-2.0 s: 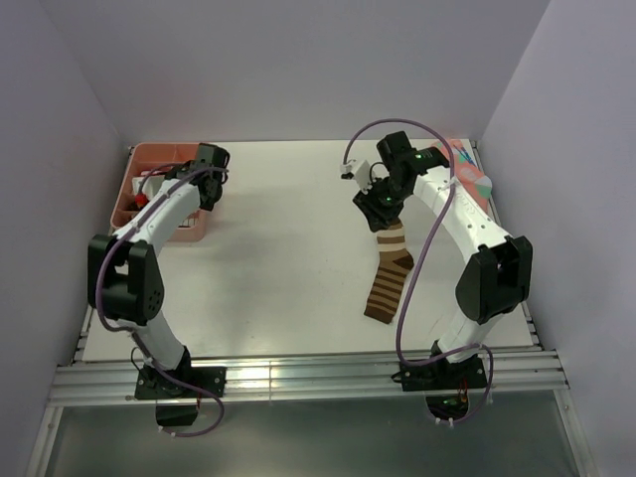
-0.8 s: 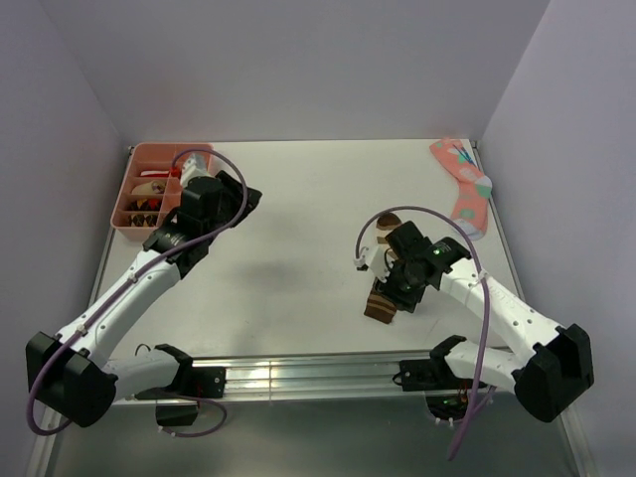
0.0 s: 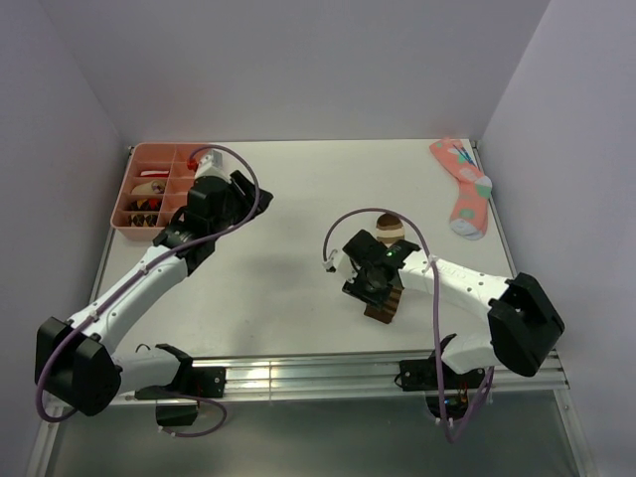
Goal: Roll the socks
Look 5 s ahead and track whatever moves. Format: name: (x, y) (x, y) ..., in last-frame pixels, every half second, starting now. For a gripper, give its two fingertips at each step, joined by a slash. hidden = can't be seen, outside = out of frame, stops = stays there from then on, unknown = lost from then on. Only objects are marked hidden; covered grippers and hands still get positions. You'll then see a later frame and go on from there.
brown striped sock: (391, 269) (391, 269) (391, 269) (391, 269) (391, 269) (388, 268) (370, 262) (346, 253) (336, 246) (332, 241) (332, 241)
robot's left gripper: (257, 202)/(270, 195) (259, 202)/(272, 195) (256, 201)/(269, 194) (250, 199)/(264, 193) (250, 198)/(264, 192) (251, 197)/(264, 191) (251, 196)/(264, 190) (249, 200)/(262, 194) (249, 202)/(262, 196) (236, 205)/(249, 198) (194, 202)/(205, 191)
robot's right gripper: (372, 305)/(377, 294) (370, 292)/(377, 282) (389, 278)/(396, 268) (372, 271)/(378, 262) (376, 262)/(384, 251) (394, 281)/(402, 271) (372, 274)/(380, 264) (347, 266)/(354, 257) (334, 256)/(342, 248) (333, 250)/(342, 240) (311, 279)/(317, 270)

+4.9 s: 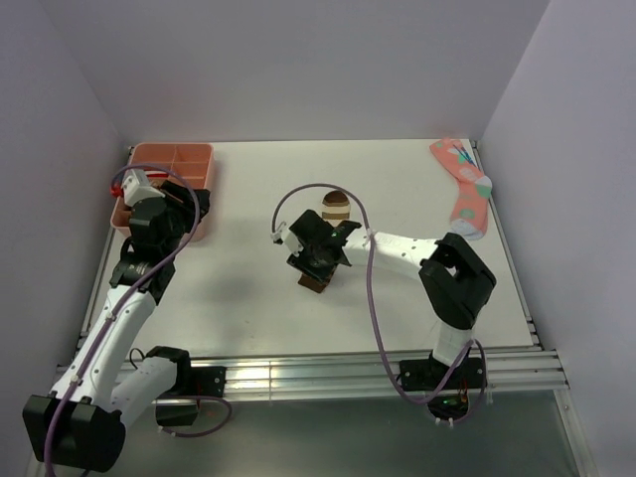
robot's left gripper: (195, 202)/(206, 191) (197, 203)/(208, 192) (200, 204)/(210, 193) (205, 207)/(216, 197) (244, 223)/(254, 219) (276, 252)/(284, 254) (302, 279)/(309, 284) (318, 285)/(325, 292) (321, 287)/(328, 293) stops
robot's right gripper: (314, 277)/(320, 267) (307, 282)/(312, 273) (309, 290)/(314, 280) (311, 285)/(313, 282) (318, 285)/(319, 285) (325, 299)/(326, 299) (331, 299)/(331, 299) stops

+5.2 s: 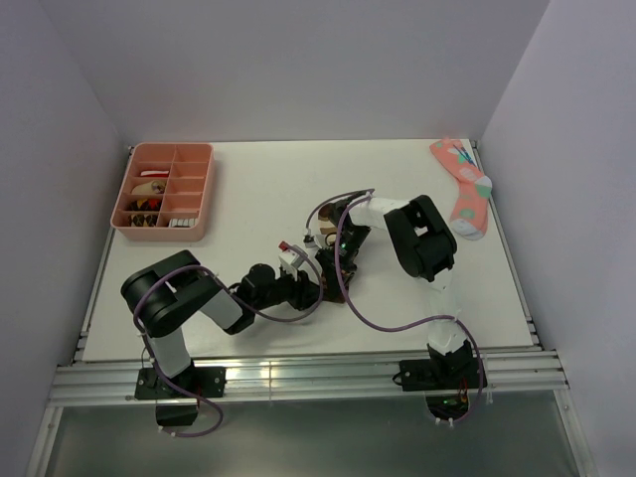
brown striped sock: (335, 253) (335, 253) (335, 253) (334, 250) (332, 251) (325, 252) (321, 252) stops
robot's left gripper: (320, 287)/(326, 292) (325, 288)/(328, 291) (327, 291)/(327, 291) (329, 287)/(329, 287) (323, 288)/(323, 288) (312, 287)/(312, 287) (304, 286)/(304, 286) stops
robot's right gripper: (332, 299)/(332, 298) (332, 299)/(333, 299) (330, 299)/(333, 298) (333, 285)/(339, 282) (344, 271)/(350, 268) (348, 256)/(355, 252) (320, 279)/(327, 269) (311, 294)/(319, 281) stops

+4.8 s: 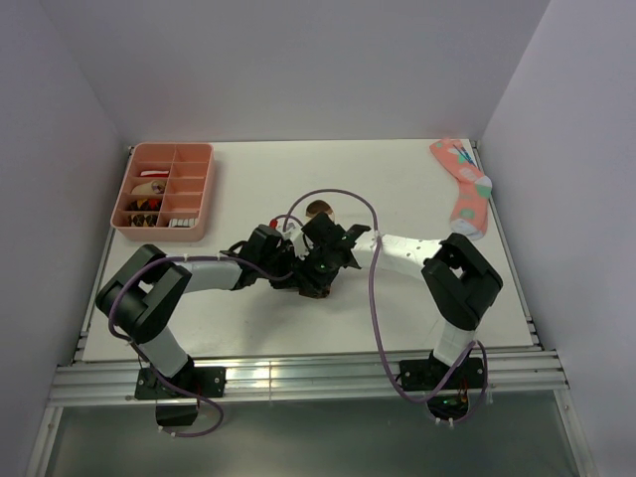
robot's left gripper: (307, 285)/(307, 285) (307, 282)/(307, 282) (307, 277)/(307, 277) (307, 276)/(307, 276) (307, 276)/(307, 276) (299, 278)/(301, 278) (296, 257)/(301, 258) (319, 279)/(325, 282) (325, 278)/(331, 282) (330, 280)/(330, 280) (324, 280)/(324, 280)
robot's right gripper: (308, 294)/(316, 282) (313, 288)/(323, 277) (314, 290)/(323, 279) (317, 289)/(323, 282) (319, 282)/(319, 282) (316, 284)/(316, 284) (341, 289)/(341, 289) (341, 289)/(341, 289) (341, 289)/(341, 289) (341, 289)/(341, 289) (342, 267)/(350, 264)

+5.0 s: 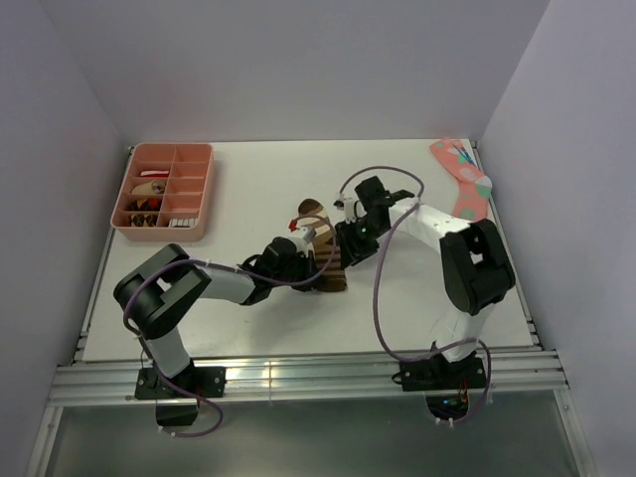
brown striped sock: (327, 247) (316, 247) (315, 255) (317, 261) (317, 262) (316, 261) (317, 259) (319, 257) (327, 257) (335, 259) (341, 258)
robot's left gripper: (324, 280)/(324, 280) (310, 282)/(310, 282) (309, 298)/(309, 298) (306, 305)/(306, 305) (303, 307)/(303, 307) (302, 307)/(303, 307) (295, 293)/(298, 290) (283, 282)/(287, 280) (288, 283)/(292, 283) (307, 281)/(311, 283) (327, 289)/(332, 293)
robot's right gripper: (342, 267)/(350, 264) (342, 264)/(348, 257) (321, 307)/(322, 295) (313, 318)/(312, 307) (314, 322)/(313, 312) (313, 315)/(313, 314) (320, 302)/(320, 301) (325, 297)/(325, 296) (333, 297)/(334, 296) (342, 297)/(342, 296) (347, 295)/(348, 294)

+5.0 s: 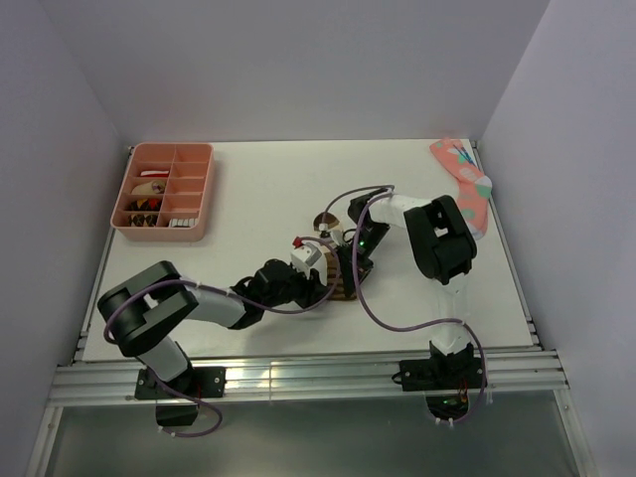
brown striped sock: (341, 258) (342, 258) (343, 258) (343, 258) (344, 259) (343, 259) (338, 260) (327, 256) (319, 258) stops
robot's left gripper: (326, 288)/(331, 292) (333, 289)/(339, 294) (335, 286)/(341, 291) (338, 284)/(345, 291) (342, 290)/(346, 295) (346, 292)/(347, 293) (339, 293)/(340, 294) (326, 289)/(327, 289) (319, 293)/(320, 292) (317, 298)/(318, 298) (317, 301)/(318, 300)
robot's right gripper: (347, 295)/(347, 295) (350, 295)/(350, 294) (350, 295)/(351, 294) (350, 295)/(351, 294) (351, 295)/(352, 295) (351, 294)/(356, 292) (355, 266)/(362, 263) (357, 268)/(363, 262) (335, 298)/(337, 285) (327, 314)/(327, 302) (324, 314)/(322, 305)

